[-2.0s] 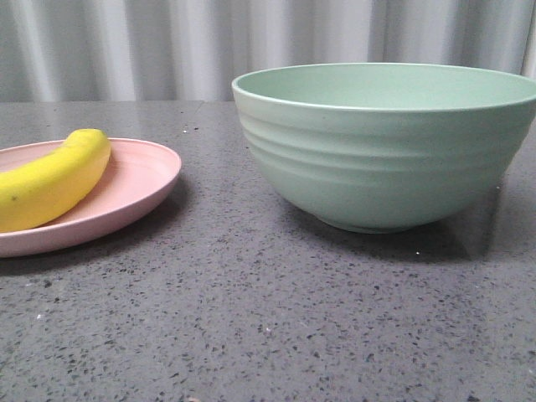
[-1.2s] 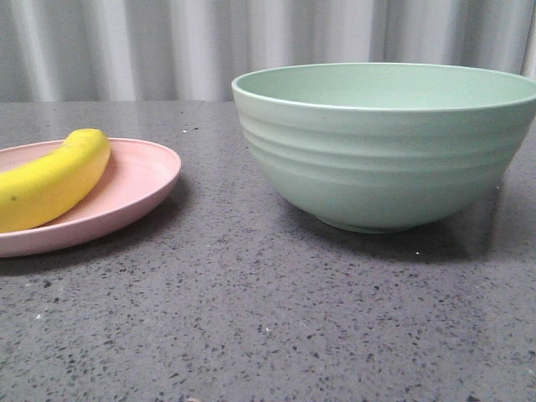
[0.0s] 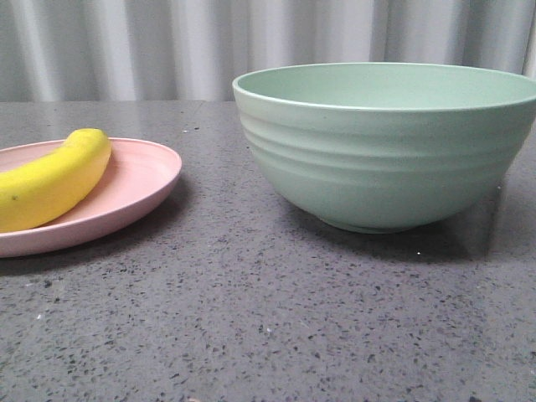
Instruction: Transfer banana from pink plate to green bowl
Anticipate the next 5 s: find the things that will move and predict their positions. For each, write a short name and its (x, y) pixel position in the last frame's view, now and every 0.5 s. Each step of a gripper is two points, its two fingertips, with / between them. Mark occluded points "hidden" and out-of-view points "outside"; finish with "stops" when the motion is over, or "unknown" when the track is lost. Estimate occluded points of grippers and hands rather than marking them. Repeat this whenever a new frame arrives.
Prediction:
yellow banana: (40, 186) (40, 186) (40, 186) (40, 186) (40, 186) (40, 186) (40, 186) (40, 186) (41, 169) (43, 141) (106, 75)
left gripper: outside outside outside outside outside outside (8, 121)/(0, 109) (29, 180)/(7, 155) (51, 202)/(16, 169) (64, 172)/(24, 141) (157, 102)/(102, 71)

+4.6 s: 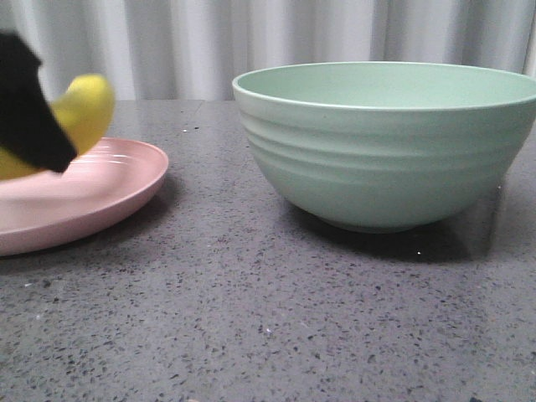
yellow banana: (44, 136) (121, 60) (205, 67) (201, 54) (197, 40) (254, 37) (312, 33) (371, 55) (414, 74) (401, 88) (389, 102)
left gripper: (67, 166)/(25, 136) (179, 85)/(121, 54) (291, 85)/(224, 52) (279, 62)/(219, 32) (266, 39)/(214, 13) outside outside outside outside outside outside
right gripper: outside outside outside outside (295, 42)/(314, 21) outside outside outside (332, 36)/(453, 19) outside outside

